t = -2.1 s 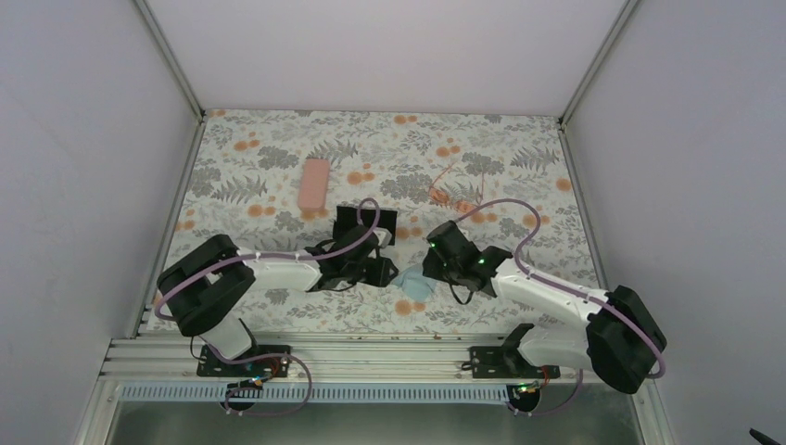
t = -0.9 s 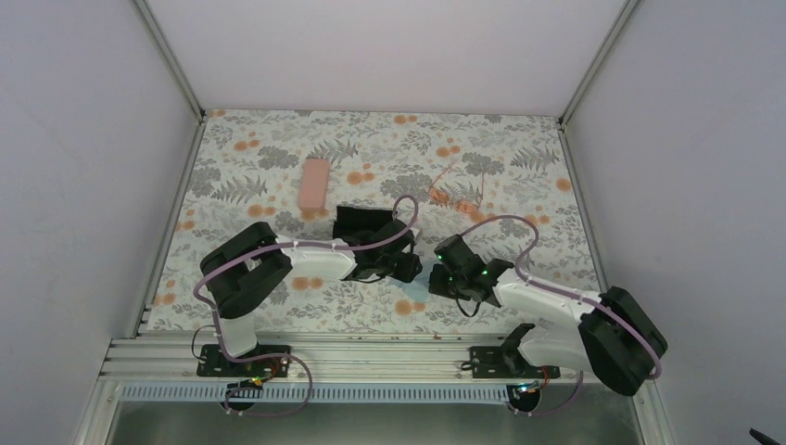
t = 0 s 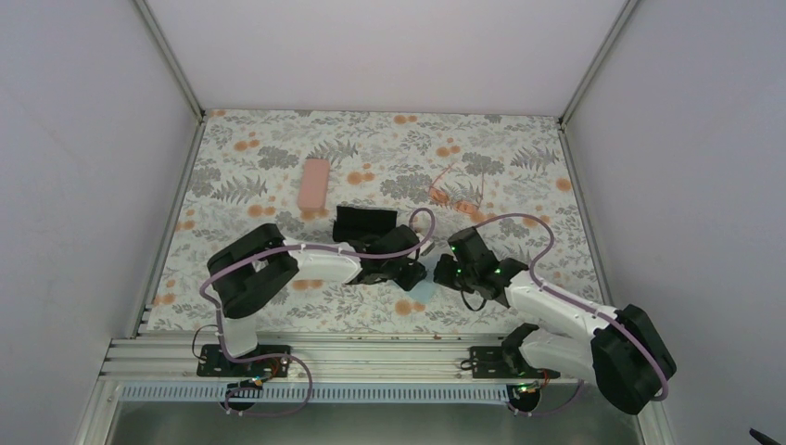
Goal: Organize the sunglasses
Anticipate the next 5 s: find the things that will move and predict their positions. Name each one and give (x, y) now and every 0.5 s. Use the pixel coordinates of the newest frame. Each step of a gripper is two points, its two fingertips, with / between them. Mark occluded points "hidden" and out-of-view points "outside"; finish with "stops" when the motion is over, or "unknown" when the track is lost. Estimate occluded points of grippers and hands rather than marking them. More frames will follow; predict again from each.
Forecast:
light blue cleaning cloth: (419, 283) (420, 277) (419, 272) (421, 272) (422, 272) (421, 272) (411, 272) (406, 275) (400, 285) stops
robot's left gripper: (416, 268)/(426, 276) (412, 261)/(420, 267) (391, 244)/(401, 248) (410, 265)/(417, 267) (407, 276)/(413, 277) (402, 274)/(407, 275) (383, 260)/(389, 261) (358, 254)/(366, 253) (335, 247)/(348, 244) (363, 265)/(374, 265) (380, 294)/(387, 294)
robot's right gripper: (436, 272)/(437, 272) (438, 271)/(439, 271) (443, 275)/(450, 278) (431, 266)/(437, 268) (423, 271)/(424, 272) (465, 269)/(467, 270) (420, 269)/(429, 270) (393, 298)/(401, 297) (351, 293)/(358, 293) (401, 265)/(410, 266) (411, 265)/(419, 266)

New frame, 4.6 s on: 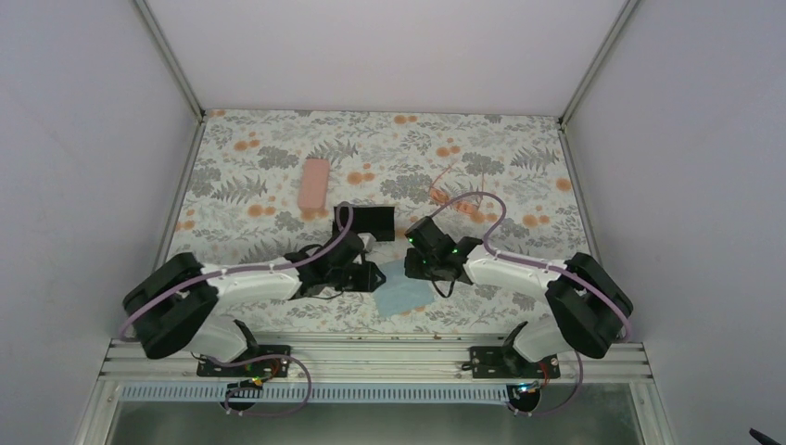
light blue cleaning cloth: (402, 286) (402, 286) (392, 284) (391, 285) (391, 285) (391, 285) (391, 285) (389, 285) (387, 283) stops
robot's left gripper: (377, 279)/(385, 279) (376, 293)/(382, 293) (362, 287)/(370, 287) (351, 264)/(366, 262) (357, 261)/(367, 260) (365, 259)/(366, 259) (354, 262)/(362, 261) (362, 264)/(367, 264) (362, 259)/(363, 259) (360, 258)/(361, 258) (359, 265)/(360, 265)
robot's right gripper: (407, 266)/(416, 267) (411, 265)/(420, 266) (412, 263)/(426, 265) (411, 261)/(421, 261) (408, 260)/(415, 259) (409, 259)/(410, 259) (409, 259)/(410, 259) (408, 259)/(409, 259) (408, 258)/(409, 258) (409, 251)/(410, 251) (413, 262)/(413, 261)

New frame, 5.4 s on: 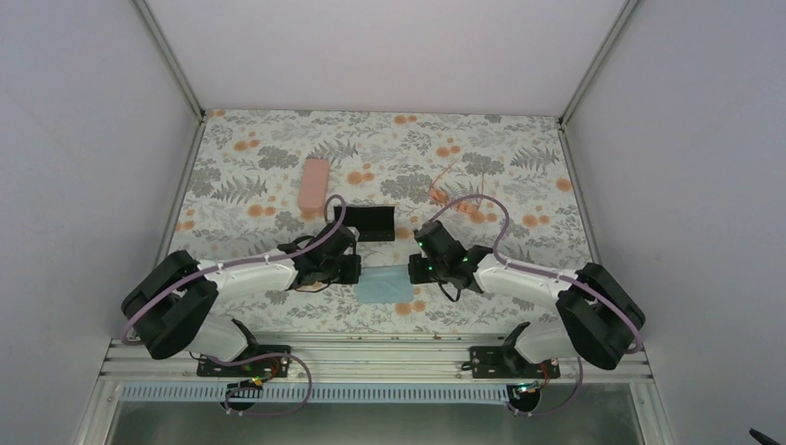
robot's left gripper: (359, 271)/(360, 271) (361, 281)/(362, 281) (359, 282)/(360, 282) (357, 289)/(367, 289) (358, 285)/(361, 285) (370, 283)/(372, 283) (366, 281)/(368, 281) (366, 278)/(368, 278) (361, 284)/(362, 284) (353, 282)/(363, 280) (341, 293)/(355, 289)
robot's right gripper: (411, 268)/(412, 267) (413, 277)/(414, 277) (413, 282)/(414, 282) (407, 289)/(416, 288) (404, 284)/(410, 283) (382, 287)/(386, 286) (409, 274)/(423, 275) (392, 274)/(397, 273) (391, 271)/(396, 271) (413, 264)/(430, 265) (407, 283)/(418, 281)

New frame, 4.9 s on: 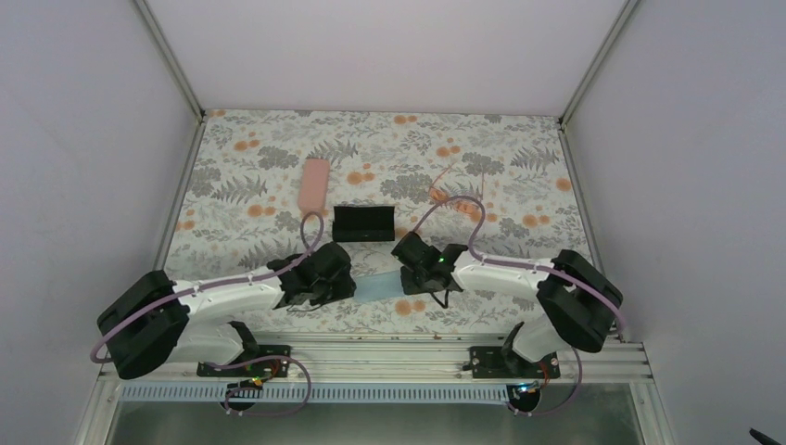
light blue cleaning cloth: (378, 286) (377, 286) (377, 286) (375, 284) (364, 241) (362, 231) (360, 224) stops
robot's left gripper: (341, 290)/(355, 285) (354, 292)/(362, 288) (360, 289)/(363, 288) (356, 283)/(357, 283) (350, 235)/(351, 235) (342, 224)/(343, 223) (343, 222)/(344, 221) (340, 223)/(344, 223) (337, 215)/(346, 214) (353, 214)/(372, 217) (352, 219)/(362, 221)
robot's right gripper: (408, 281)/(420, 280) (402, 283)/(409, 281) (401, 281)/(402, 281) (400, 278)/(401, 278) (380, 234)/(381, 234) (382, 222)/(383, 222) (386, 219)/(387, 219) (385, 222)/(386, 222) (381, 208)/(396, 208) (402, 223)/(418, 223) (406, 234)/(422, 234)

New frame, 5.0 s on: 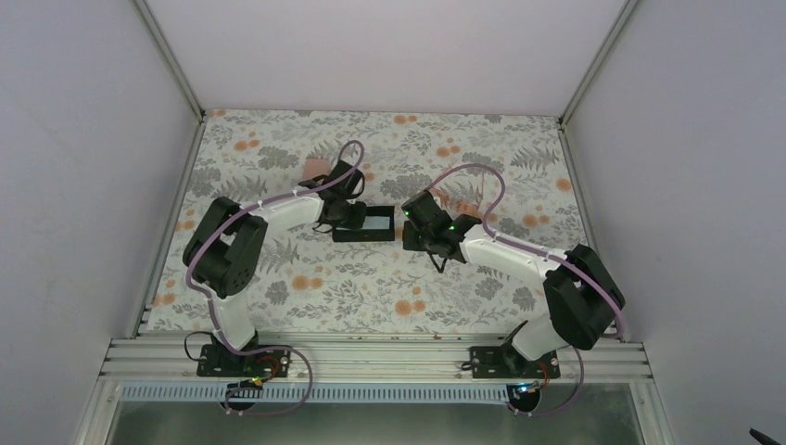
pink translucent sunglasses: (456, 193) (456, 193) (456, 193) (458, 197) (456, 187) (442, 176) (418, 167) (394, 159) (383, 170) (386, 171) (389, 181)
robot's left gripper: (352, 219)/(362, 221) (343, 224)/(353, 224) (339, 208)/(356, 209) (329, 215)/(348, 213) (328, 212)/(347, 209) (331, 195)/(352, 189) (357, 184)/(368, 182) (372, 177)/(384, 191) (383, 177)/(388, 187) (389, 184)/(390, 186) (392, 197)/(392, 199)
robot's right gripper: (406, 234)/(422, 234) (419, 213)/(435, 216) (462, 188)/(478, 196) (479, 206)/(493, 213) (482, 204)/(483, 205) (453, 155)/(453, 155) (425, 142)/(425, 142) (405, 164)/(405, 165) (388, 179)/(388, 179) (387, 177)/(395, 186) (391, 204)/(398, 208)

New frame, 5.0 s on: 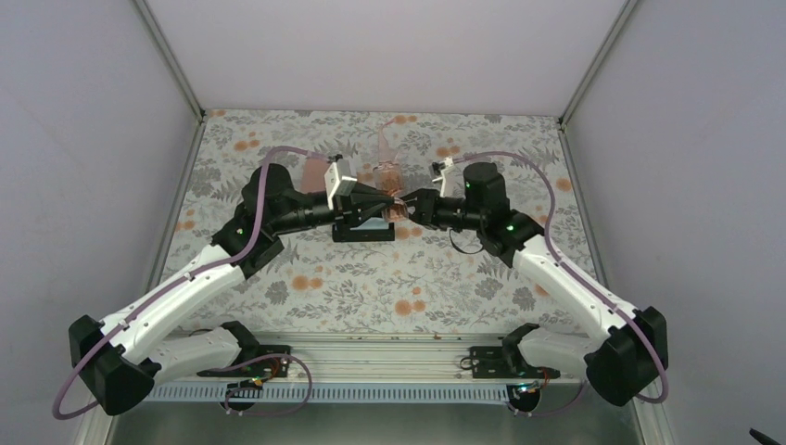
pink translucent sunglasses: (389, 181) (397, 200) (393, 205) (390, 210) (377, 213) (337, 207) (324, 212) (329, 216) (345, 221) (359, 219) (364, 220)
robot's left gripper: (392, 197)/(392, 199) (395, 213)/(395, 215) (389, 214)/(390, 217) (386, 227)/(386, 229) (382, 211)/(383, 213) (336, 207)/(338, 208) (319, 211)/(320, 211) (324, 215)/(326, 215) (337, 223)/(339, 223) (364, 211)/(366, 211) (366, 215)/(368, 215)
robot's right gripper: (391, 205)/(398, 208) (391, 205)/(395, 201) (414, 161)/(420, 155) (379, 158)/(383, 155) (383, 188)/(388, 181) (376, 239)/(389, 237) (362, 263)/(374, 262) (384, 238)/(389, 238) (381, 215)/(387, 215) (393, 227)/(401, 227) (392, 238)/(400, 239)

